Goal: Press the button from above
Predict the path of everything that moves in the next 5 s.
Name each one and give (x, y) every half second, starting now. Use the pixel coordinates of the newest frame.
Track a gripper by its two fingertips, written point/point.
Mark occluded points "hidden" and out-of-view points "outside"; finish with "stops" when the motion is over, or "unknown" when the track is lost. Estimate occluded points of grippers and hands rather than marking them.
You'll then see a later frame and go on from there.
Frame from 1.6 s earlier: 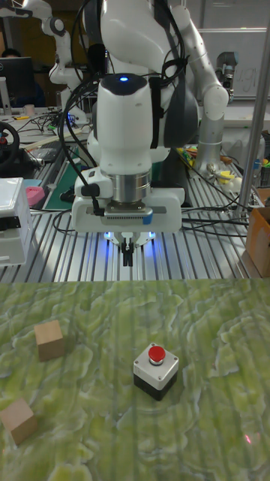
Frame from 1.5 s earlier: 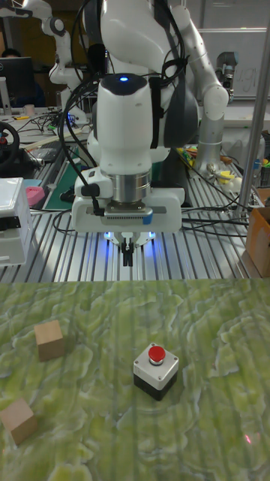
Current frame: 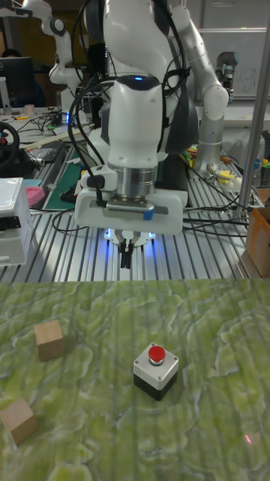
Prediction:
robot gripper: (123, 267)/(128, 268) (126, 263)/(131, 264) (129, 260)/(135, 260) (133, 258)/(139, 259) (139, 265)/(145, 266) (142, 271)/(148, 272) (143, 277)/(148, 278) (143, 280)/(149, 281) stops

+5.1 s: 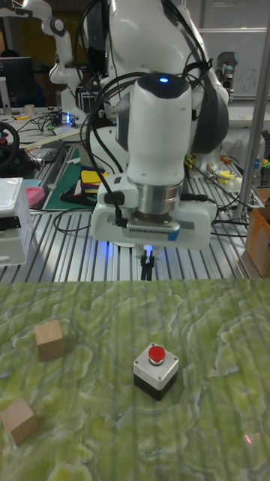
robot gripper: (143, 279)/(149, 280) (146, 283)/(152, 284) (149, 287)/(154, 288) (151, 295)/(156, 296) (153, 310)/(158, 311) (155, 325)/(160, 326) (155, 335)/(161, 335) (155, 344)/(160, 344) (154, 353)/(159, 354) (154, 358)/(159, 358) (153, 356)/(158, 357)

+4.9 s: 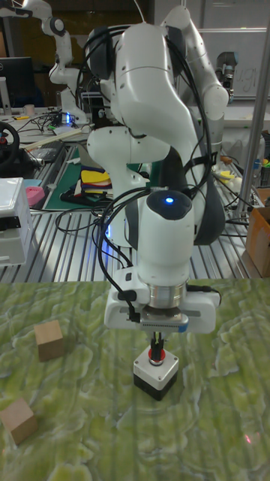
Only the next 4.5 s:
robot gripper: (154, 358)/(159, 359) (151, 347)/(157, 348) (149, 336)/(154, 336) (151, 342)/(156, 342) (154, 349)/(159, 349) (156, 354)/(161, 355) (155, 353)/(160, 354) (155, 352)/(160, 353) (155, 352)/(160, 353) (155, 355)/(160, 356)

